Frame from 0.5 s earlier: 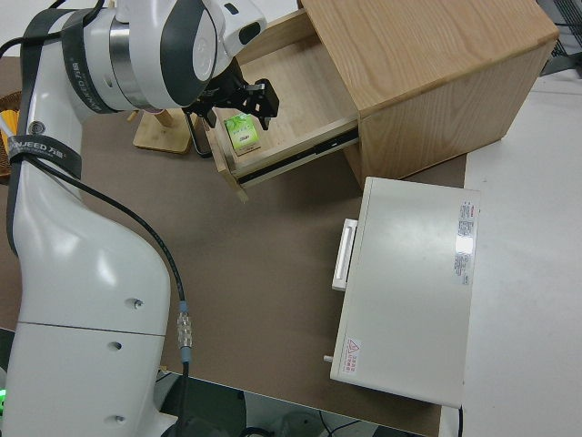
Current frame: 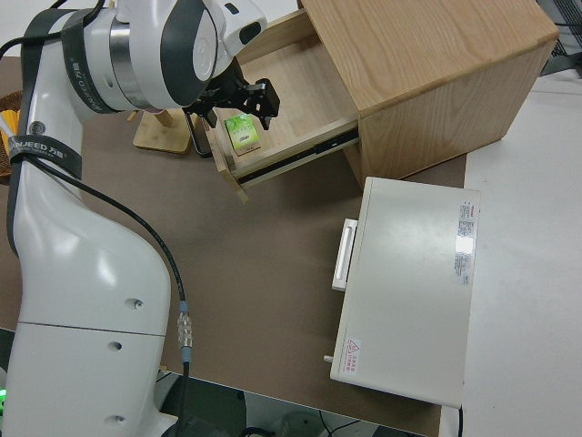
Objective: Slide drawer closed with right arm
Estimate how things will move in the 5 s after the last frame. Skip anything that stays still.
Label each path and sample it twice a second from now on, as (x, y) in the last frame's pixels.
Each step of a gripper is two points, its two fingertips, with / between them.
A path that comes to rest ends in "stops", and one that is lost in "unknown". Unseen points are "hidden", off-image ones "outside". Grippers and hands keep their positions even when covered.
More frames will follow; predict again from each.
wooden drawer with black handle: (271, 102) (271, 102) (271, 102) (271, 102) (271, 102) (271, 102) (271, 102) (274, 101) (287, 95) (300, 90) (315, 83)
small green box: (242, 133) (242, 133) (242, 133) (242, 133) (242, 133) (242, 133) (242, 133) (245, 132) (258, 126) (271, 121) (287, 114)
black robot gripper: (213, 127)/(266, 128) (224, 129)/(257, 130) (236, 131)/(249, 132) (205, 132)/(214, 132) (178, 133)/(182, 133) (175, 143)/(180, 142) (172, 153)/(177, 151) (173, 159)/(179, 157) (194, 150)/(200, 149) (216, 142)/(221, 141) (236, 135)/(241, 133)

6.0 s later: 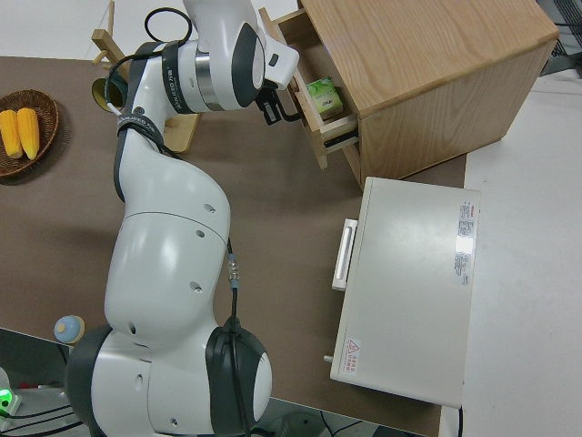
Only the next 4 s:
wooden drawer with black handle: (351, 67) (370, 59) (387, 52) stops
black robot gripper: (275, 122)/(280, 119) (298, 119)/(303, 116) (315, 115)/(321, 113) (298, 113)/(303, 111) (259, 121)/(264, 119) (215, 130)/(220, 129) (177, 139)/(184, 139) (178, 141)/(203, 143) (179, 142)/(217, 146)

